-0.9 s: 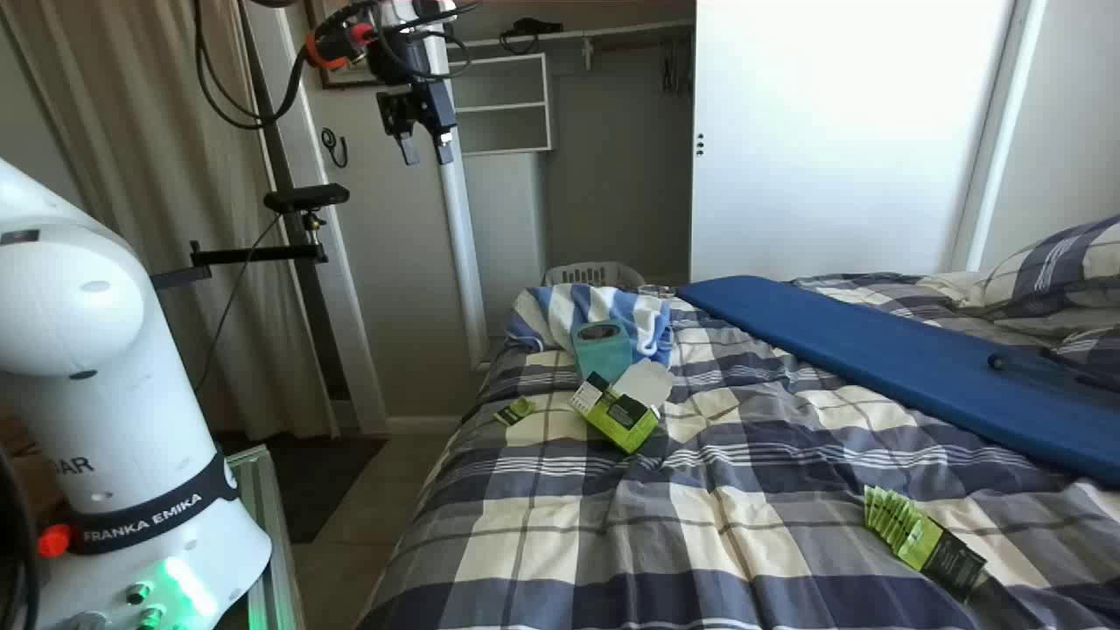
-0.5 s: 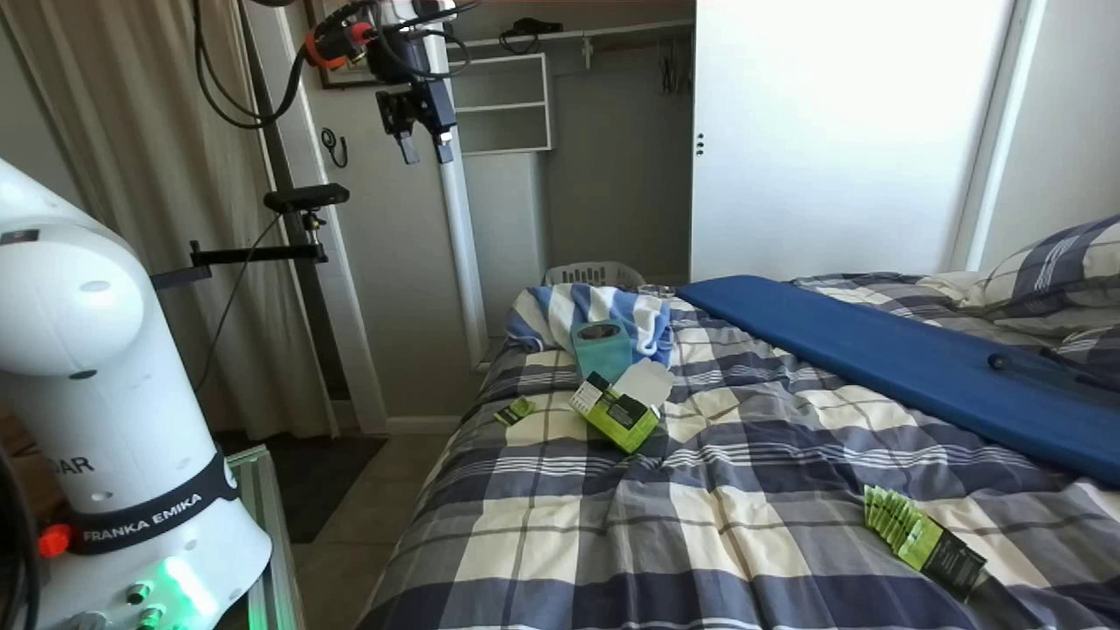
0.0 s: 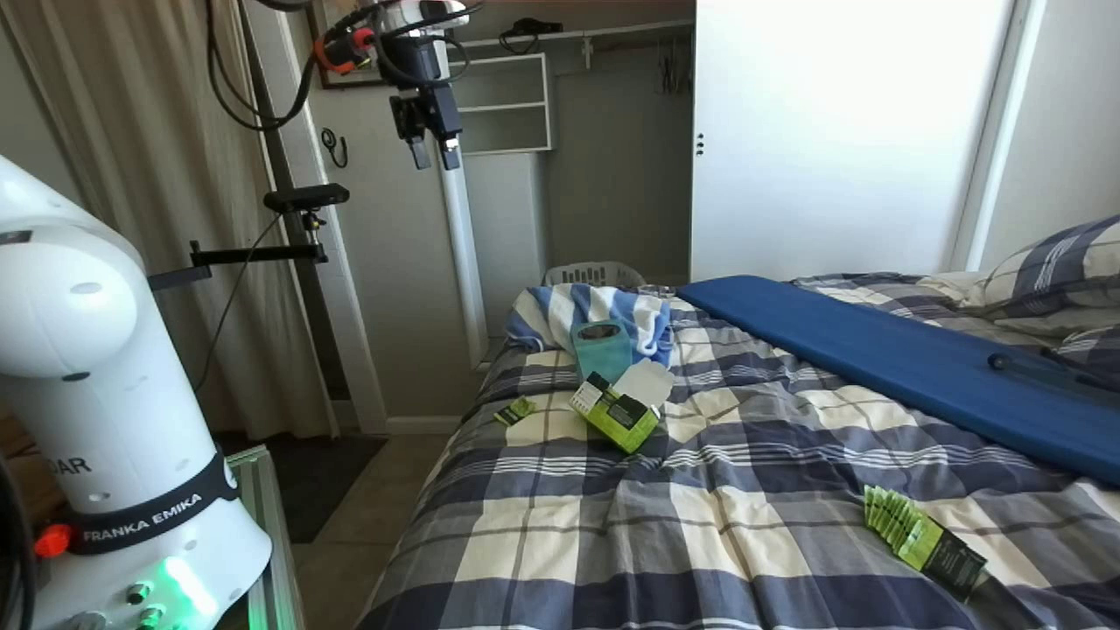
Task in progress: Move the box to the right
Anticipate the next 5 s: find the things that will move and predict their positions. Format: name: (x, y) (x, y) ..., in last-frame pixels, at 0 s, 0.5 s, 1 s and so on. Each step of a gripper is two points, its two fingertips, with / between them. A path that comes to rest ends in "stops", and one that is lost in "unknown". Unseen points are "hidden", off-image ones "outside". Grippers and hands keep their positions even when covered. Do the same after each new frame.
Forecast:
green cardboard box: (619, 409) (619, 409) (619, 409) (619, 409) (619, 409) (619, 409) (619, 409) (619, 410) (618, 411) (623, 409) (649, 395)
gripper: (455, 167)/(429, 167) (525, 238)/(513, 227) (569, 315)/(573, 297) (594, 357)/(613, 340) (596, 357)/(616, 340) (602, 377)/(628, 366) (620, 401)/(644, 390) (627, 405)/(648, 394) (617, 412)/(629, 408) (623, 405)/(623, 405) (639, 398)/(639, 398)

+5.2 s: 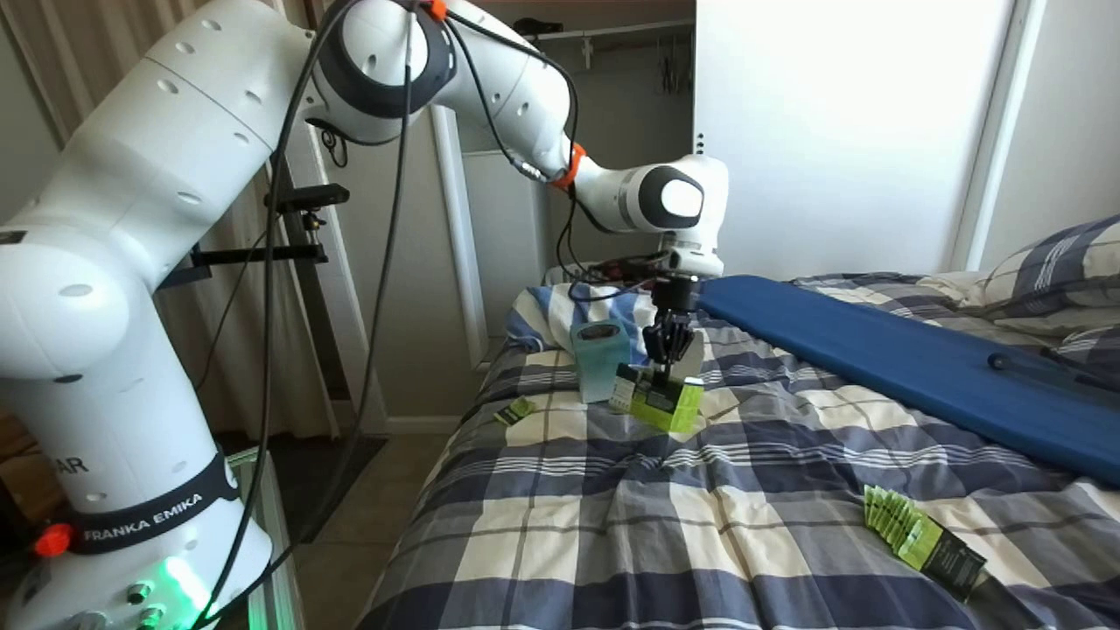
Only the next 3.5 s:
green cardboard box: (660, 390) (712, 372) (745, 359) (747, 359) (768, 359) (776, 376) stops
gripper: (660, 387)/(660, 387) (706, 368)/(707, 368) (734, 355)/(735, 355) (734, 356)/(734, 356) (759, 361)/(759, 361) (770, 386)/(770, 386) (763, 383)/(780, 375) (749, 330)/(775, 309)

